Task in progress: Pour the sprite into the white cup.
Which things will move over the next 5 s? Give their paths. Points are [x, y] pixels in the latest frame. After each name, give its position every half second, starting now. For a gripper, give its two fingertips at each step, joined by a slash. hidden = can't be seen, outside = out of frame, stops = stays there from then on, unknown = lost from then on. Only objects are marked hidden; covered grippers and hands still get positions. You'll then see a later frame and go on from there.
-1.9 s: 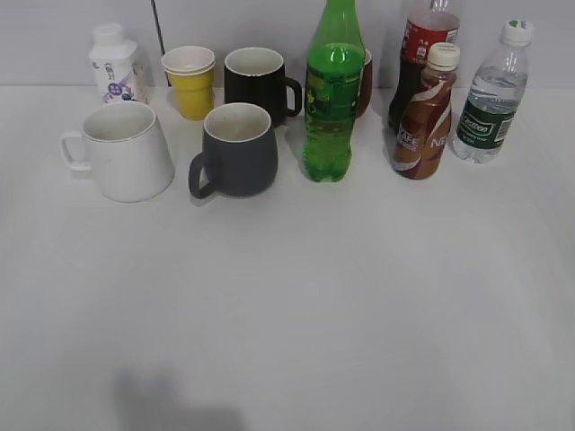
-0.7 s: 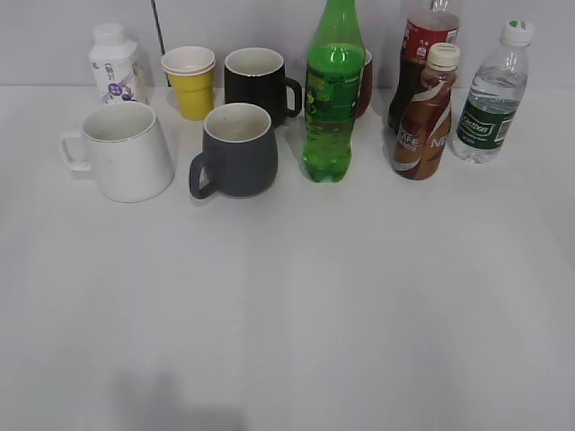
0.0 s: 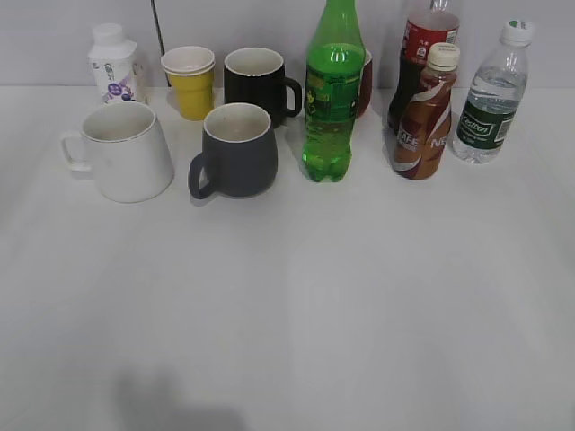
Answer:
white mug: [123, 151] [123, 151] [123, 151] [123, 151] [123, 151] [101, 133] [61, 109] [55, 116] [53, 110] [70, 139] [114, 183]
green Sprite bottle: [333, 88] [333, 88] [333, 88] [333, 88] [333, 88] [333, 88] [333, 88] [333, 88] [335, 88] [334, 88] [322, 58]
robot's left gripper: outside outside [3, 148]/[24, 152] [42, 147]/[63, 152] [78, 137]/[88, 140] [60, 105]/[63, 106] [10, 68]/[14, 69] [2, 74]/[6, 75] outside [7, 52]/[10, 54] [86, 129]/[90, 131]
robot's right gripper: outside outside outside outside outside outside outside [408, 51]/[462, 32] [333, 107]/[384, 88] [297, 95]/[341, 84] [296, 51]/[325, 29]

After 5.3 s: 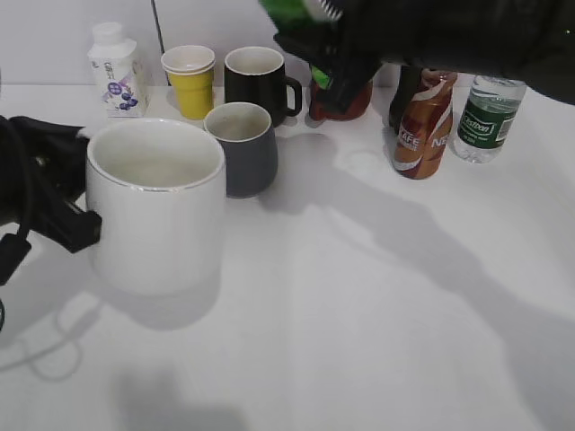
white mug: [153, 206] [164, 219] [164, 220] [164, 221] [158, 206] [147, 180] [136, 155] [133, 146] [135, 149] [137, 151] [136, 154]
green Sprite bottle: [307, 16] [263, 60] [268, 59] [265, 49] [274, 46] [288, 48] [303, 51] [311, 59] [313, 71] [316, 83] [325, 79]
robot's left gripper: [121, 140]/[124, 143] [133, 152]/[136, 154] [133, 151]/[137, 153] [134, 152]/[138, 154] [134, 152]/[138, 155] [135, 150]/[138, 152] [103, 111]/[106, 113] [54, 98]/[57, 98] [86, 111]/[89, 111] [95, 126]/[103, 127] [76, 141]/[95, 143]
robot's right gripper: [279, 34]/outside [249, 72]/[245, 18] [258, 62]/[246, 11] [258, 47]/outside [259, 33]/outside [269, 51]/outside [275, 71]/[302, 32] [276, 95]/[311, 75] [276, 100]/[310, 81] stops

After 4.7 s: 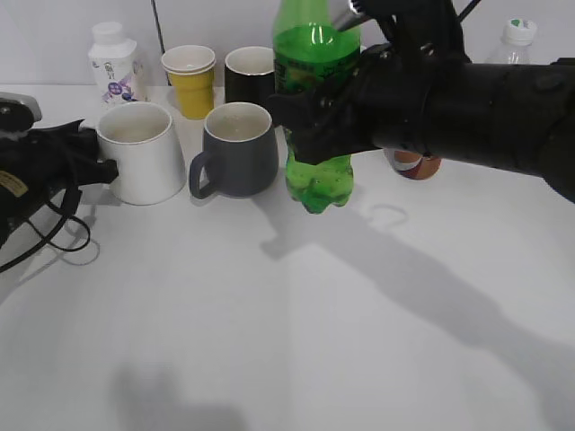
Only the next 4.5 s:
green Sprite bottle: [317, 88] [331, 72] [358, 68] [354, 99] [351, 107] stops
robot's left gripper: [87, 126]/[105, 128] [64, 149]/[84, 152] [29, 178]/[51, 181] [16, 140]/[39, 146] outside outside stops
robot's right gripper: [276, 99]/[310, 81] [277, 94]/[312, 77] [335, 63]/[368, 56] [314, 111]/[360, 95] outside outside outside stops

